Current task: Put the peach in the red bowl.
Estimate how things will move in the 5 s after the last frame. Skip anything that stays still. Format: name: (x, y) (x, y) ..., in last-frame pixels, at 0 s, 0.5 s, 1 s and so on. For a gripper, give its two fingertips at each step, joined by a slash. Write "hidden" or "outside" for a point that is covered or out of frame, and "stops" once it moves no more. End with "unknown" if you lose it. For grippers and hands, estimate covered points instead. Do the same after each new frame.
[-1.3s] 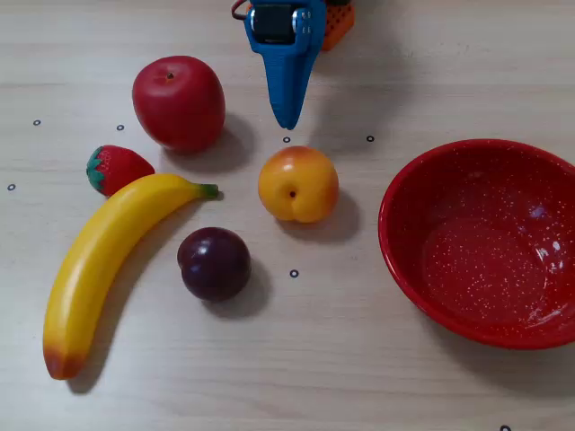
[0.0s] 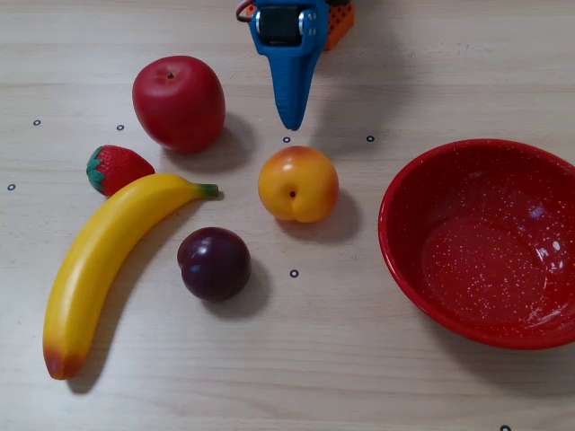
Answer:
yellow-orange peach: (298, 184) (298, 184) (298, 184) (298, 184) (298, 184) (303, 187) (304, 190) (305, 192) (306, 171) (410, 157) (511, 179)
blue robot gripper: (294, 128)/(289, 126) (296, 105)/(293, 104) (301, 131)/(298, 113) (284, 199)/(287, 146) (288, 221)/(288, 156) (304, 236)/(301, 169) (305, 241)/(302, 175) (307, 243)/(302, 177) (310, 229)/(304, 166) (434, 215)/(394, 159) (549, 233)/(478, 179)

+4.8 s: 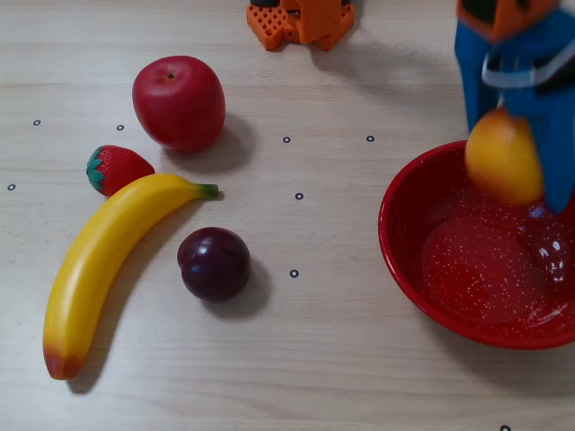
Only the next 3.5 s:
yellow-orange peach: (514, 157) (506, 213) (516, 253) (525, 286) stops
blue robot gripper: (557, 210)/(482, 159) (536, 267)/(471, 208) (465, 171)/(429, 136) (396, 91)/(383, 75) (330, 69)/(324, 61) (290, 79)/(287, 77) (287, 116)/(286, 113) (287, 117)/(286, 114)

